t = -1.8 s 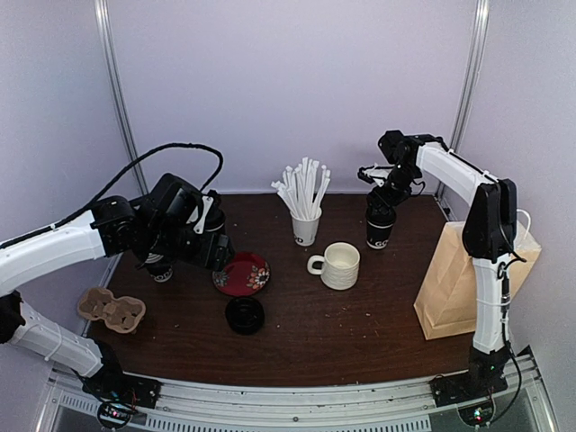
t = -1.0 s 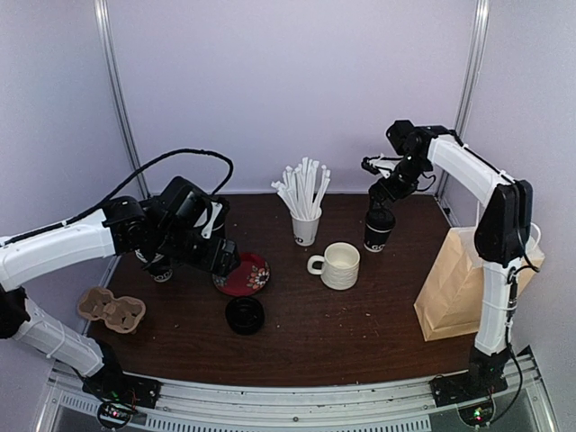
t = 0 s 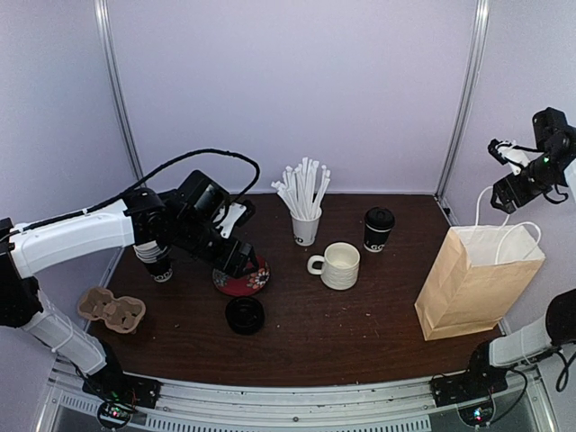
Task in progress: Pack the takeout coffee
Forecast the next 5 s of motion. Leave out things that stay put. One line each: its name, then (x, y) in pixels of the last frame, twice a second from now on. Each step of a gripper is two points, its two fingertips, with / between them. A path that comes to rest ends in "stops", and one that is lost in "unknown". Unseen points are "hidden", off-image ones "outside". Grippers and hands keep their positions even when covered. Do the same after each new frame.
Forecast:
brown paper bag: (473, 280) (478, 286) (478, 286) (469, 282) (468, 282) (469, 283) (465, 282) (448, 291) (426, 301) (407, 300) (396, 300)
stack of black lids: (245, 315) (245, 315) (245, 315) (245, 315) (245, 315) (245, 315) (234, 314) (211, 303) (196, 291) stops
robot's left gripper: (233, 257)/(257, 269) (237, 259)/(255, 268) (244, 255)/(262, 264) (226, 266)/(247, 279) (231, 281)/(252, 295) (274, 295)/(287, 306) (268, 320)/(273, 326) (233, 323)/(238, 329) (207, 308)/(216, 317) (146, 292)/(147, 293) (134, 319)/(135, 319)
robot's right gripper: (493, 204)/(515, 191) (486, 229)/(492, 222) (485, 241)/(492, 227) (489, 230)/(496, 209) (488, 241)/(492, 218) (484, 246)/(485, 230) (482, 241)/(482, 238) (463, 245)/(463, 245) (438, 257)/(438, 256) (414, 251)/(414, 250) (412, 250)/(412, 249)

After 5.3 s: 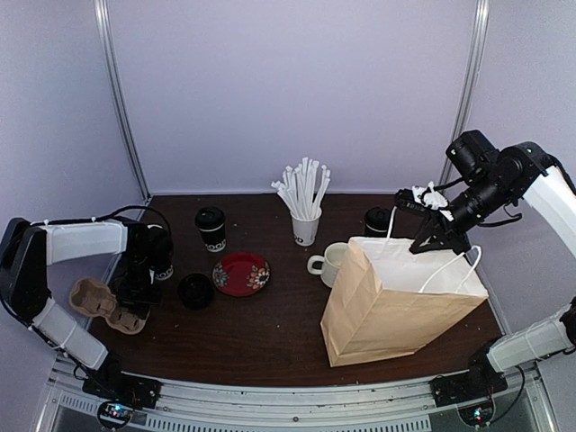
cardboard cup carrier: (108, 305) (110, 312) (118, 315) (139, 320) (169, 327) (170, 328) (173, 328) (192, 329) (203, 327) stops
robot's left gripper: (143, 318)/(143, 318) (126, 304)/(126, 304) (139, 320)/(139, 320) (173, 331)/(174, 331) (206, 311)/(216, 314) (153, 303)/(168, 311) (187, 317)/(192, 321) (230, 320)/(235, 324) (202, 308)/(216, 325) (192, 316)/(200, 332) (199, 320)/(204, 333)

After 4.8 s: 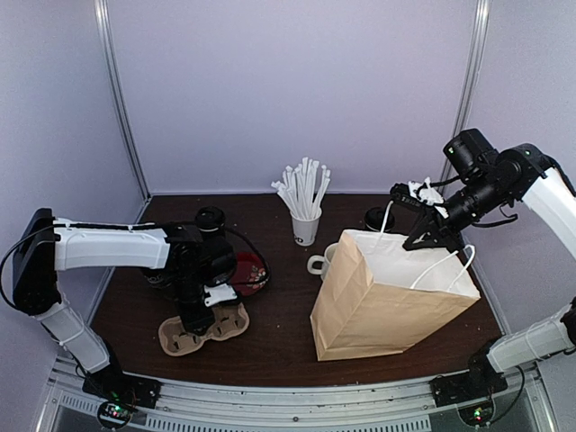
brown paper bag: (387, 294) (386, 295) (385, 295) (377, 299) (372, 294) (372, 283) (372, 277) (373, 277) (374, 278) (374, 279) (377, 283)
cardboard cup carrier: (203, 327) (203, 327) (208, 320) (220, 273) (244, 226) (272, 192) (299, 170) (325, 167) (351, 163) (385, 188) (388, 205)
robot's left gripper: (195, 320)/(201, 334) (199, 322)/(204, 334) (200, 322)/(204, 330) (221, 271)/(225, 281) (220, 209)/(223, 218) (265, 193)/(268, 202) (283, 170)/(287, 178) (298, 171)/(302, 178) (339, 168)/(343, 176) (377, 197)/(379, 209) (376, 211)/(378, 224)
robot's right gripper: (405, 247)/(405, 247) (403, 248)/(403, 247) (402, 248)/(402, 247) (390, 251)/(390, 251) (372, 249)/(371, 235) (374, 243)/(374, 220) (380, 227)/(387, 199) (388, 202)/(395, 188) (391, 198)/(391, 198) (393, 207)/(393, 207) (397, 211)/(397, 211)

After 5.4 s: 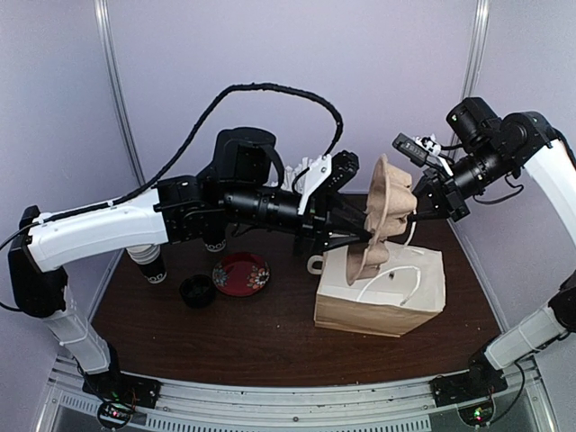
brown paper bag: (381, 288) (380, 289) (379, 283) (375, 278) (352, 275) (332, 271) (336, 278) (314, 292) (300, 297) (293, 299) (289, 300)
cardboard cup carrier: (381, 220) (380, 228) (378, 248) (376, 261) (358, 268) (342, 274) (338, 274) (316, 282) hidden hidden hidden
robot's left gripper: (367, 223)/(368, 236) (366, 231)/(367, 244) (367, 250)/(368, 262) (362, 261)/(363, 273) (332, 269)/(334, 280) (329, 273)/(331, 284) (327, 272)/(329, 283) (312, 279)/(314, 290) (281, 302)/(284, 312) (279, 307)/(281, 318) (278, 315)/(281, 326)
robot's right gripper: (400, 218)/(400, 218) (400, 219)/(400, 219) (394, 212)/(394, 212) (386, 211)/(386, 211) (388, 180)/(391, 174) (401, 237)/(408, 234) (381, 283)/(387, 278) (355, 311)/(360, 305) (352, 319)/(356, 313) (356, 314)/(359, 306) (357, 314)/(360, 305)

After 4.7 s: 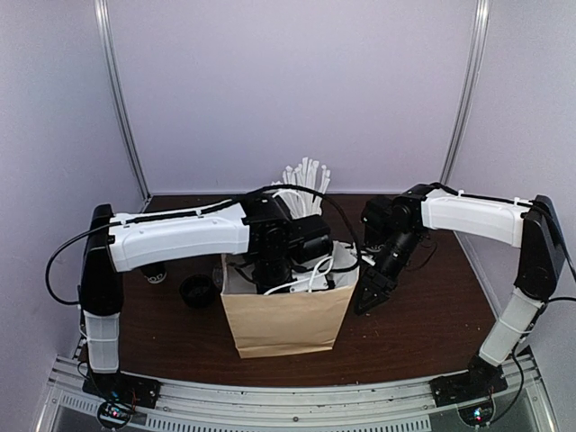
brown paper bag: (289, 300) (289, 301) (290, 300) (292, 300) (291, 301) (290, 301) (290, 301) (288, 297) (284, 291) (280, 312) (278, 339)
cardboard cup carrier: hidden hidden hidden hidden hidden hidden hidden hidden (282, 302) (279, 313) (275, 327)
robot's left gripper: (278, 310)/(280, 320) (278, 316)/(281, 327) (280, 320)/(282, 330) (278, 319)/(282, 335) (285, 287)/(291, 306) (271, 216)/(281, 241) (251, 194)/(271, 213) (279, 206)/(282, 208) (294, 198)/(294, 198) (294, 275)/(294, 276) (286, 291)/(286, 292)
robot's right gripper: (357, 314)/(360, 305) (357, 314)/(360, 305) (357, 314)/(361, 306) (359, 314)/(362, 305) (359, 314)/(363, 304) (370, 301)/(373, 291) (392, 246)/(386, 219) (325, 283)/(317, 261) (346, 292)/(325, 254) (406, 228)/(401, 197) (393, 228)/(392, 204)

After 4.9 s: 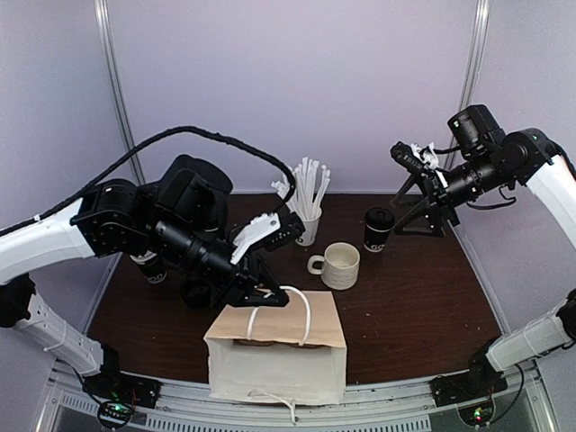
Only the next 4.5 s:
brown paper bag: (277, 347) (280, 307) (274, 284) (274, 283) (274, 277) (274, 263) (285, 272) (298, 286) (304, 292) (304, 292)
robot's left gripper: (286, 301)/(286, 301) (286, 222)/(287, 222) (267, 207)/(276, 213) (269, 199)/(277, 204) (274, 184)/(275, 185) (271, 156)/(271, 156) (268, 172)/(275, 176) (240, 175)/(266, 189) (224, 185)/(251, 202) (225, 199)/(250, 216)
robot's right gripper: (395, 231)/(393, 205) (385, 219)/(391, 202) (376, 224)/(375, 202) (300, 265)/(299, 237) (284, 229)/(284, 228) (293, 197)/(293, 197) (295, 227)/(294, 215) (352, 220)/(350, 189) (382, 195)/(396, 180) (374, 210)/(393, 196)

